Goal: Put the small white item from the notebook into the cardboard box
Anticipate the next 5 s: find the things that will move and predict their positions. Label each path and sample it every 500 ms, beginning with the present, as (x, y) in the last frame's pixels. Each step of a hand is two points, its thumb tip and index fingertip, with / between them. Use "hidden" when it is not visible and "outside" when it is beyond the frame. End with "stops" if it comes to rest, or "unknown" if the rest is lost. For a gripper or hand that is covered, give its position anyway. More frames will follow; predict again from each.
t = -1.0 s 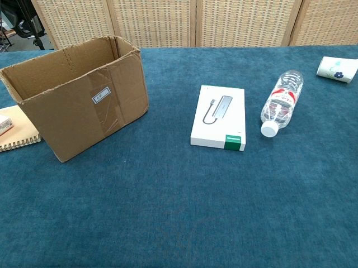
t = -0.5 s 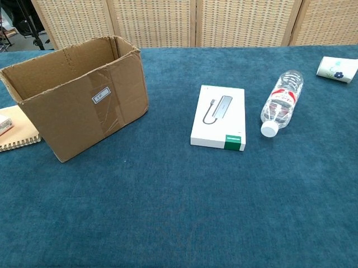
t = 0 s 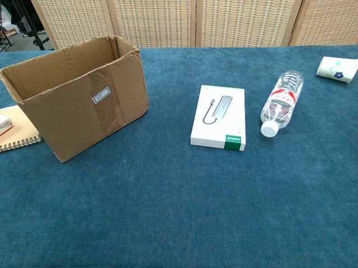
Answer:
small white and pink packet: (2, 125) (2, 125) (2, 125) (2, 125) (2, 125) (2, 125) (2, 125) (2, 125) (2, 125) (3, 125) (1, 108)
left robot hand: outside outside outside outside outside outside outside (11, 107)/(0, 113) (10, 108)/(2, 112) (7, 117)/(0, 119) outside

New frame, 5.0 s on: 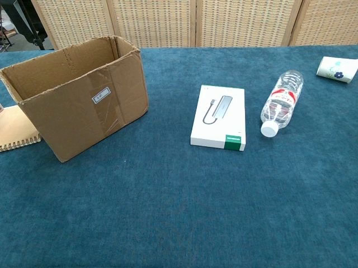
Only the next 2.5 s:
small white and pink packet: (1, 108) hidden (7, 15) (45, 21) hidden hidden
left robot hand: outside outside outside (48, 45)/(27, 24) (41, 53)/(8, 33) outside

